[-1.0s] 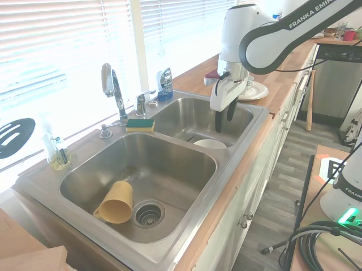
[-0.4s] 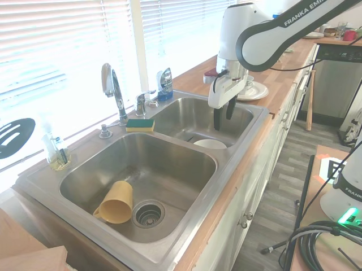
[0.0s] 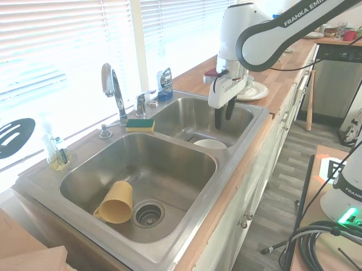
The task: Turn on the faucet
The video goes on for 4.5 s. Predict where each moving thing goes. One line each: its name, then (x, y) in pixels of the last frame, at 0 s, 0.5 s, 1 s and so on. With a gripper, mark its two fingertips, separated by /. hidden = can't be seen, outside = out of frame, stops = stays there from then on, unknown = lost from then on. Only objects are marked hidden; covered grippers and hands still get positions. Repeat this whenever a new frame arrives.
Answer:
gripper: (229, 120)/(219, 129) (227, 122)/(221, 127) (221, 119)/(219, 121) (191, 115)/(191, 115) (171, 106)/(171, 106) (161, 102)/(161, 102) (150, 94)/(150, 94) (146, 90)/(146, 90) (148, 92)/(148, 92) (166, 108)/(166, 108)

